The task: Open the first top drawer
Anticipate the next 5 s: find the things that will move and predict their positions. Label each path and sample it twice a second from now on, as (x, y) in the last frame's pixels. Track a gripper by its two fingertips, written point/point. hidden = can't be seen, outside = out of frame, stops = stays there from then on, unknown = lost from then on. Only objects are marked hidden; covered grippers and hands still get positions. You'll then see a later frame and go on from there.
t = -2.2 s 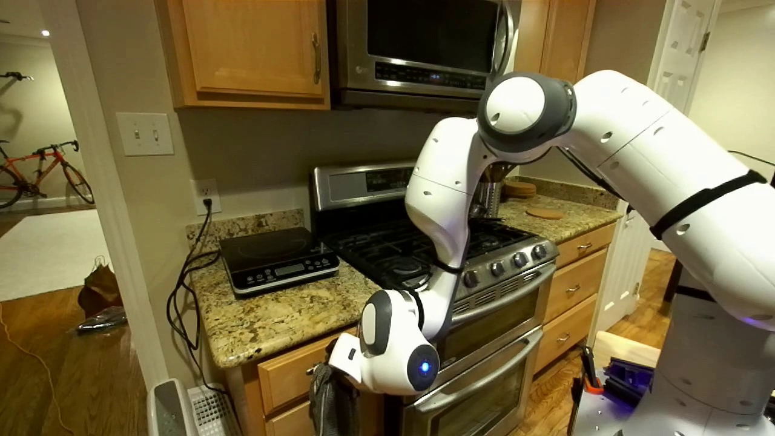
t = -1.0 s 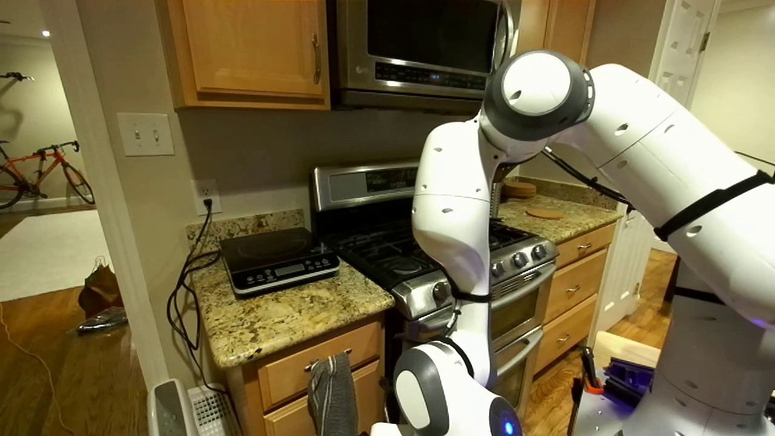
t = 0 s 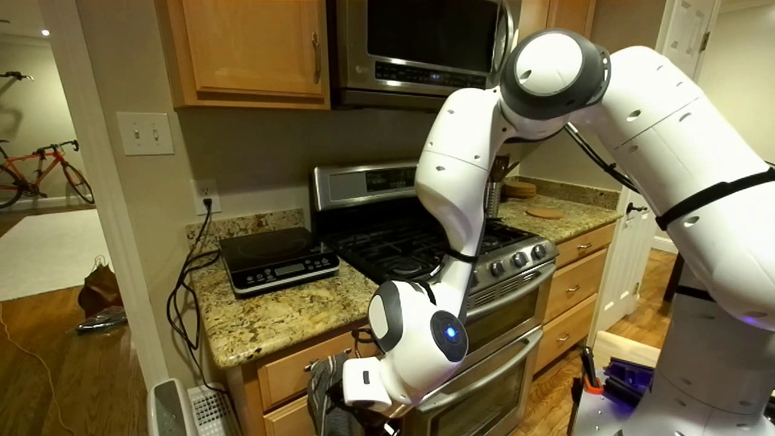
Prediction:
gripper: (331, 413)/outside (334, 407)/outside (343, 363)/(365, 394) (342, 347)/(360, 376) (340, 352)/(351, 372) (338, 354)/(344, 365) (339, 356)/(343, 364) (339, 357)/(343, 364) stops

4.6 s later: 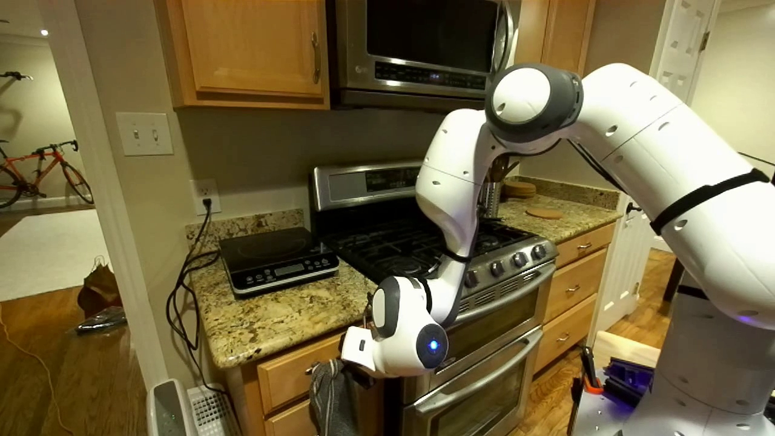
gripper: (341, 359)/(344, 367) (342, 362)/(346, 370) (347, 399)/(351, 408) (345, 394)/(354, 411) (335, 373)/(353, 404) (340, 363)/(361, 394) (340, 363)/(360, 394) (339, 353)/(356, 386) (338, 348)/(351, 381) (336, 357)/(343, 378) (336, 358)/(339, 370)

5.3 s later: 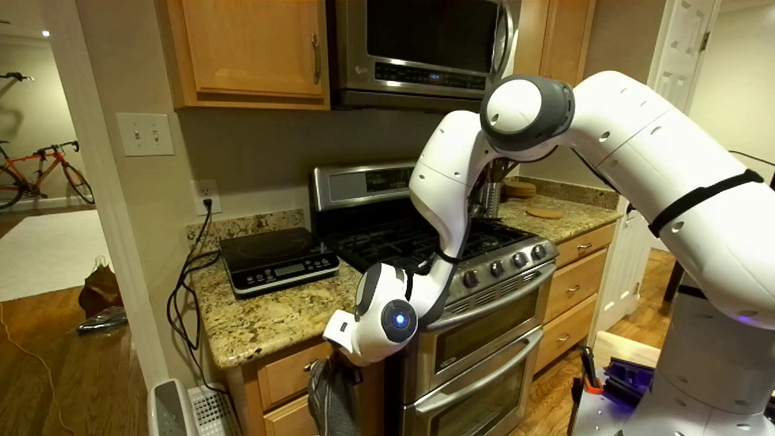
wooden drawer with metal handle: (320, 365) (320, 365) (320, 366) (321, 367) (322, 368) (322, 369) (322, 369) (327, 375) (339, 383) (352, 391) (356, 396)
gray striped towel: (333, 405) (333, 405) (335, 407) (336, 408) (338, 409) (338, 410) (338, 410) (351, 422) hidden hidden hidden
gripper: (336, 358)/(339, 367) (336, 358)/(339, 366) (337, 360)/(340, 368) (339, 364)/(343, 371) (339, 362)/(342, 370) (338, 361)/(341, 368) (339, 362)/(341, 370) (347, 374)/(351, 382) (383, 422)/(388, 431) outside outside

